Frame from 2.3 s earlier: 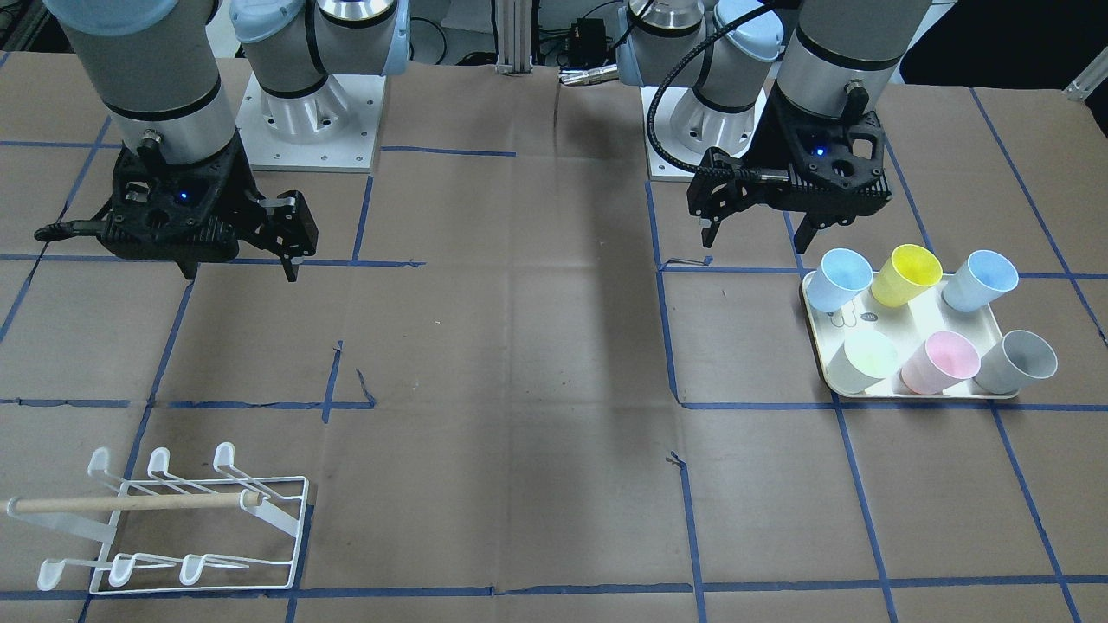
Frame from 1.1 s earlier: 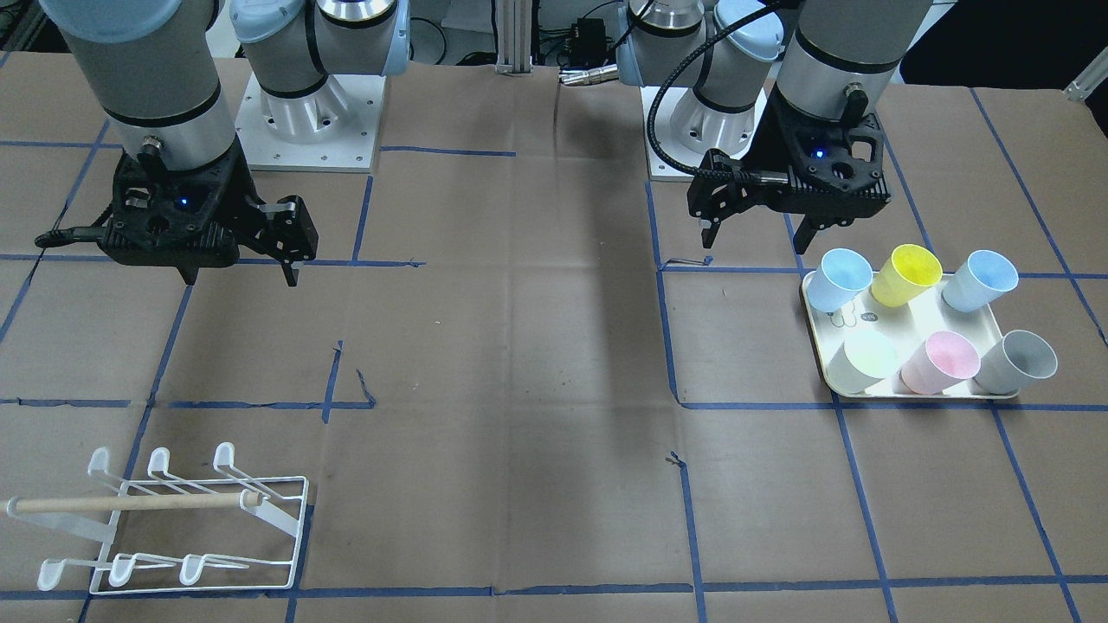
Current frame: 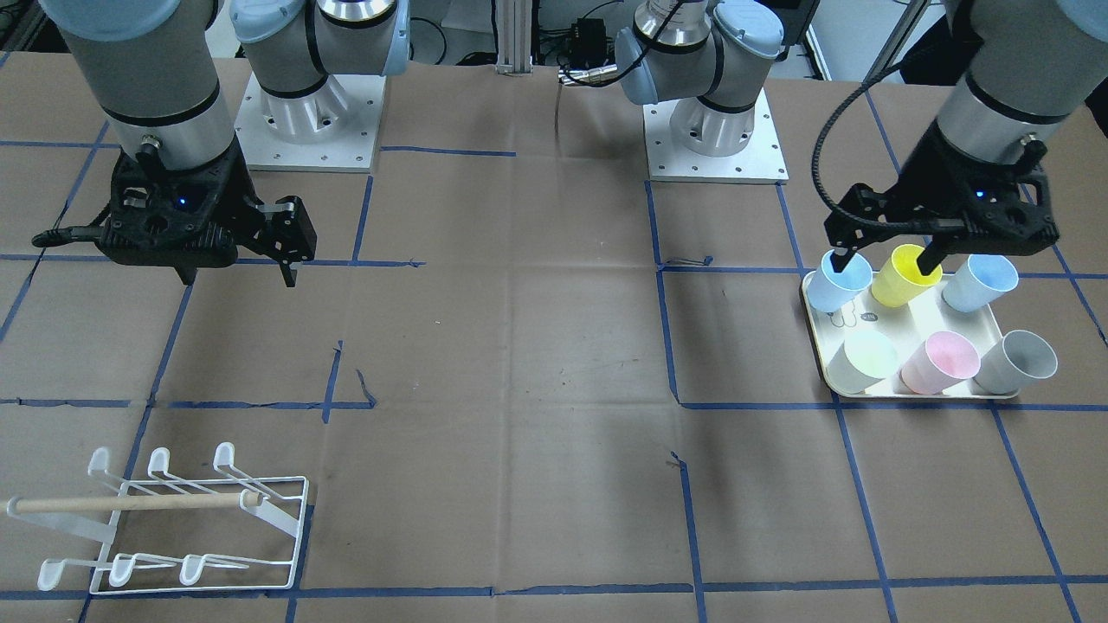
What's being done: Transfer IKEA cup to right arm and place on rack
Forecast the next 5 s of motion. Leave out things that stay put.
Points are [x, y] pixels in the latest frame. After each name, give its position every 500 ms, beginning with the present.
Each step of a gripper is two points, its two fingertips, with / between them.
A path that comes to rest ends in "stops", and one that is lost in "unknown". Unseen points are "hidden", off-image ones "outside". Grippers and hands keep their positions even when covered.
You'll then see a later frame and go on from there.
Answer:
white cup: [860, 362] [860, 362] [860, 362] [860, 362] [860, 362] [864, 364] [868, 368] [893, 350] [927, 324] [961, 298] [916, 360]
robot's left gripper: [933, 270]/[856, 267] [966, 275]/[896, 270] [927, 318]/[863, 313] [897, 346]/[837, 341] [878, 354]/[821, 348] [874, 355]/[824, 349] [853, 356]/[850, 356] [879, 355]/[878, 355] [930, 309]/[928, 309] [949, 274]/[947, 274] [922, 346]/[920, 346]
robot's right gripper: [291, 281]/[199, 279] [291, 281]/[200, 279] [291, 279]/[199, 277] [291, 279]/[199, 277] [291, 280]/[199, 278] [289, 281]/[197, 279] [288, 282]/[197, 280] [301, 291]/[210, 289] [361, 335]/[287, 332] [386, 342]/[357, 340] [378, 323]/[376, 330]

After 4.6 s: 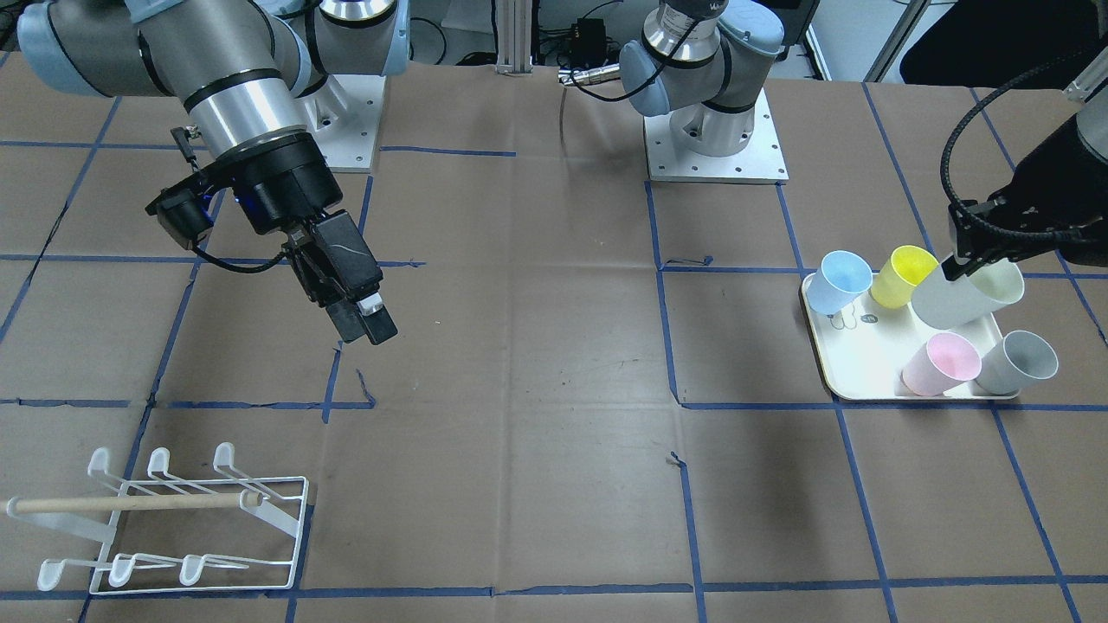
white cup: [966, 294] [908, 370] [850, 447] [754, 427] [659, 407] [573, 389] [551, 390] [528, 391] stops
robot's left gripper: [947, 280]/[945, 279] [915, 359]/[913, 359] [836, 398]/[834, 397] [724, 386]/[723, 384] [618, 366]/[617, 364] [577, 347]/[576, 345] [540, 347]/[539, 346] [529, 350]/[528, 348] stops
robot's right gripper: [385, 340]/[363, 338] [375, 321]/[374, 329] [368, 322]/[369, 335] [373, 337]/[378, 353] [378, 332]/[386, 351] [387, 327]/[394, 349] [429, 335]/[429, 352] [481, 331]/[473, 349] [512, 362]/[503, 376] [520, 400]/[512, 410] [511, 416]/[505, 423]

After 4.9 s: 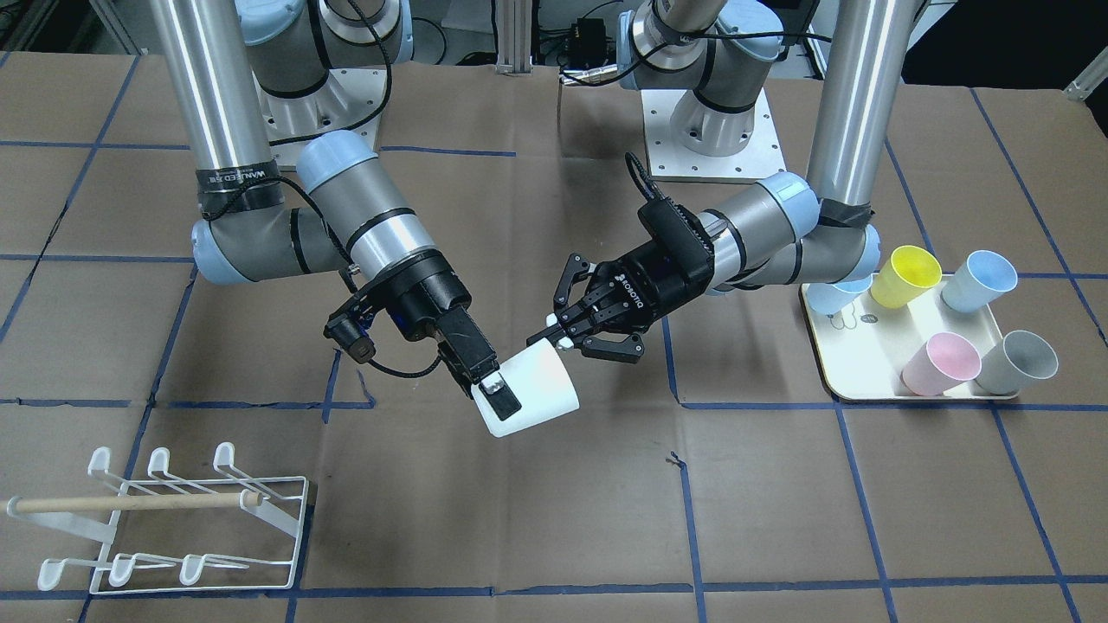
white cup: [525, 391] [528, 389] [531, 387] [507, 398] [473, 414] [403, 443] [284, 487] [179, 527] [162, 545] [159, 561] [181, 564]
robot's left gripper: [530, 351]/[529, 349] [530, 350]/[529, 348] [533, 354]/[526, 343] [548, 372]/[523, 333] [610, 397]/[558, 328] [706, 431]/[642, 365] [790, 505]/[709, 466] [784, 497]/[699, 485] [782, 382]/[700, 377] [791, 273]/[709, 269] [802, 242]/[723, 239]
robot's right gripper: [512, 414]/[506, 422] [519, 420]/[513, 425] [524, 418]/[518, 423] [523, 418]/[517, 423] [503, 431]/[500, 437] [391, 469]/[391, 479] [296, 494]/[257, 524] [201, 545]/[127, 570] [177, 571]/[97, 590] [184, 588]/[108, 606] [205, 591]/[132, 608]

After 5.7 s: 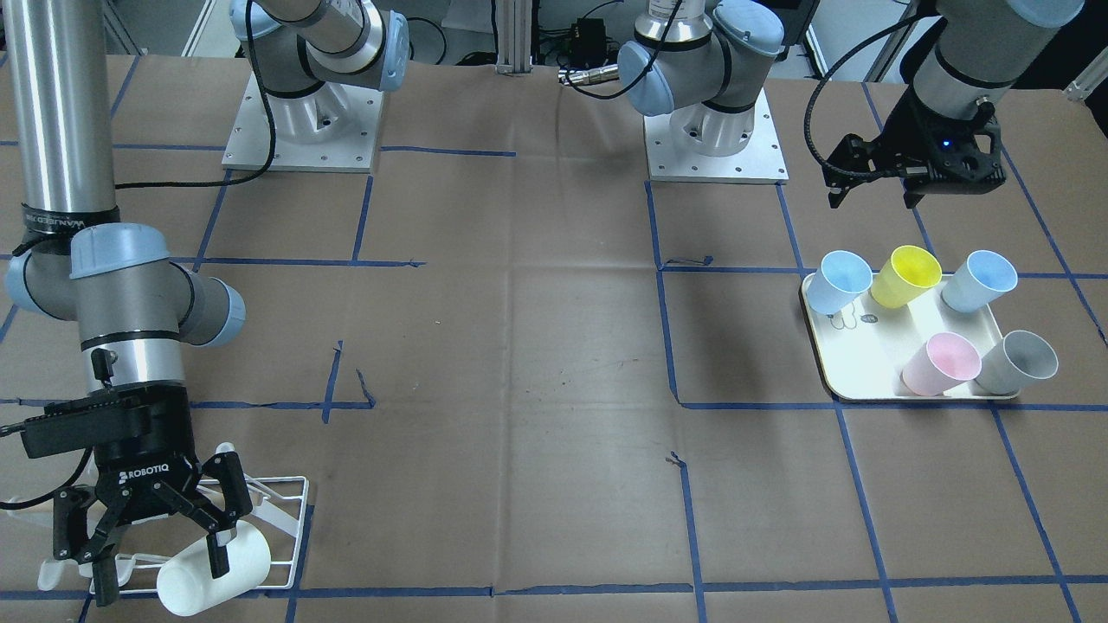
light blue cup: [838, 280] [838, 280] [838, 280] [838, 281] [837, 282] [843, 283] [887, 279] [931, 275] [960, 293] [953, 366] [945, 440]
robot's left gripper: [902, 204]/[833, 205] [904, 220]/[839, 218] [872, 253]/[812, 250] [856, 273]/[800, 269] [851, 272]/[797, 269] [842, 272]/[801, 271] [825, 272]/[824, 272] [871, 266]/[869, 266] [956, 254]/[954, 254] [960, 315]/[958, 315] [922, 396]/[920, 395]
robot's right gripper: [216, 577]/[112, 603] [232, 557]/[118, 589] [260, 531]/[165, 565] [301, 511]/[211, 549] [315, 506]/[225, 546] [317, 506]/[227, 546] [317, 505]/[227, 546] [317, 505]/[233, 544] [335, 496]/[285, 526] [386, 436]/[372, 457] [388, 377]/[397, 389]

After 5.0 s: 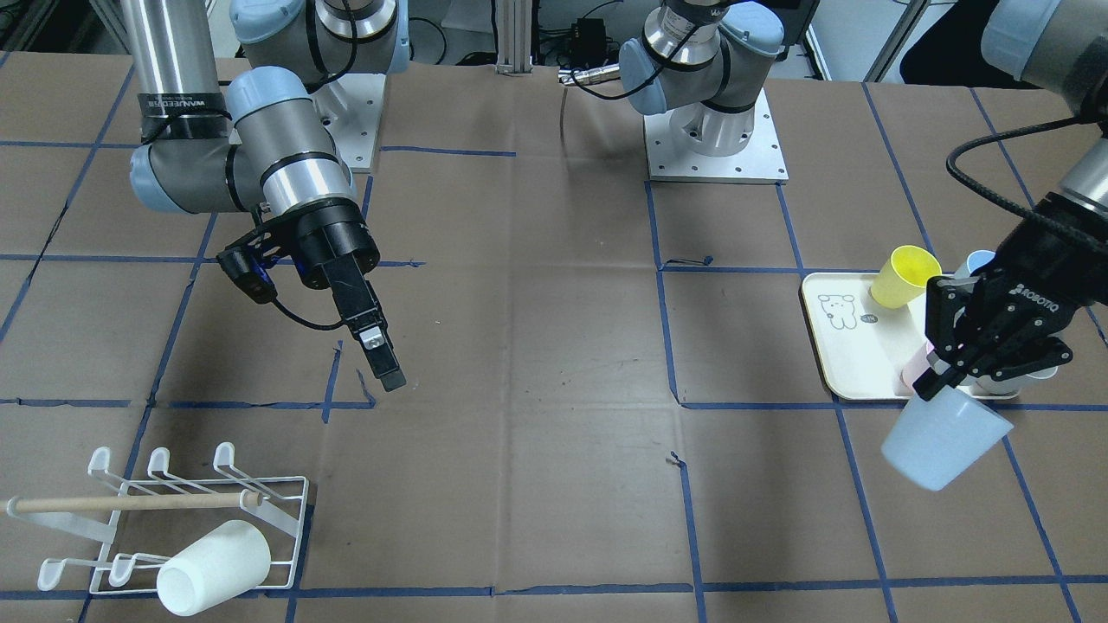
light blue cup: [945, 440] [855, 432] [768, 423] [689, 409] [609, 395] [589, 387] [569, 379] [552, 372] [551, 372] [550, 372] [536, 378]
robot's left gripper: [922, 396]/[920, 395] [830, 402]/[828, 401] [735, 366]/[733, 364] [675, 364]/[674, 362] [607, 357]/[606, 356] [565, 348]/[564, 346] [554, 342]/[553, 340] stops
robot's right gripper: [388, 377]/[397, 389] [392, 373]/[404, 383] [393, 379]/[404, 386] [393, 380]/[404, 386] [414, 378]/[421, 385] [470, 385]/[473, 390] [508, 398]/[510, 403] [520, 396]/[521, 401] [543, 392]/[541, 398] [551, 399]/[548, 403] [551, 399]/[549, 403]

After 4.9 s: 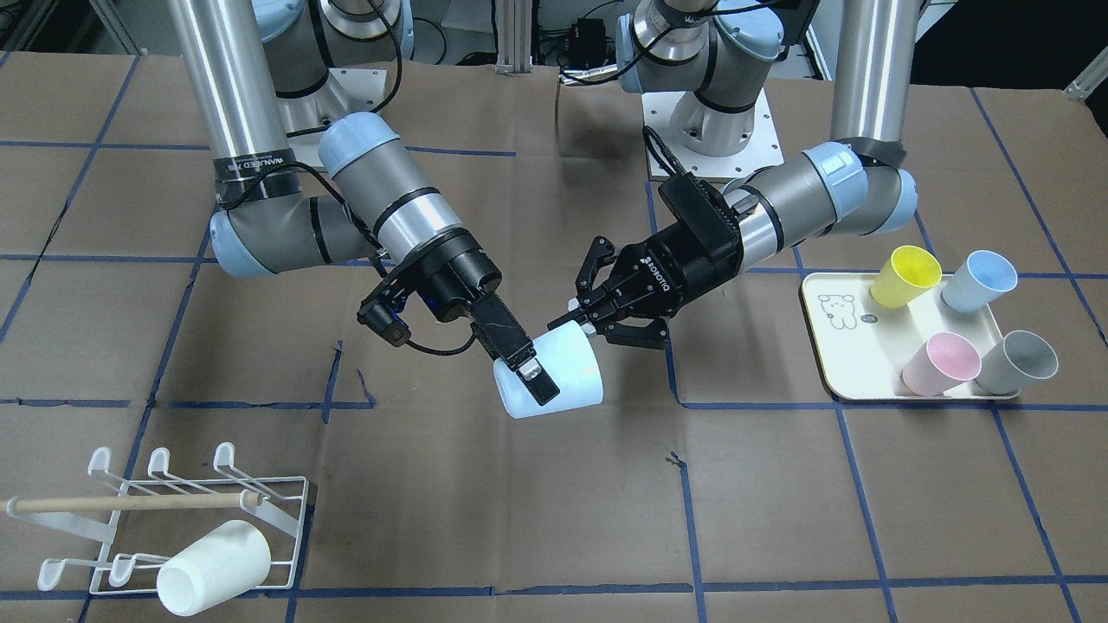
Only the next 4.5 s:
light blue cup: [549, 372] [503, 394] [457, 416] [396, 444] [250, 514] [125, 573] hidden hidden hidden [20, 586]
robot's left gripper: [551, 337]/[550, 335] [562, 351]/[544, 319] [612, 372]/[565, 300] [724, 394]/[658, 324] [791, 457]/[708, 402] [814, 514]/[722, 482] [803, 475]/[714, 464] [788, 340]/[708, 338] [783, 250]/[705, 248] [798, 230]/[718, 231]
robot's right gripper: [551, 400]/[549, 403] [552, 399]/[549, 403] [536, 414]/[534, 418] [394, 470]/[393, 482] [198, 553]/[180, 584] [126, 594]/outside outside outside outside [4, 616]/outside

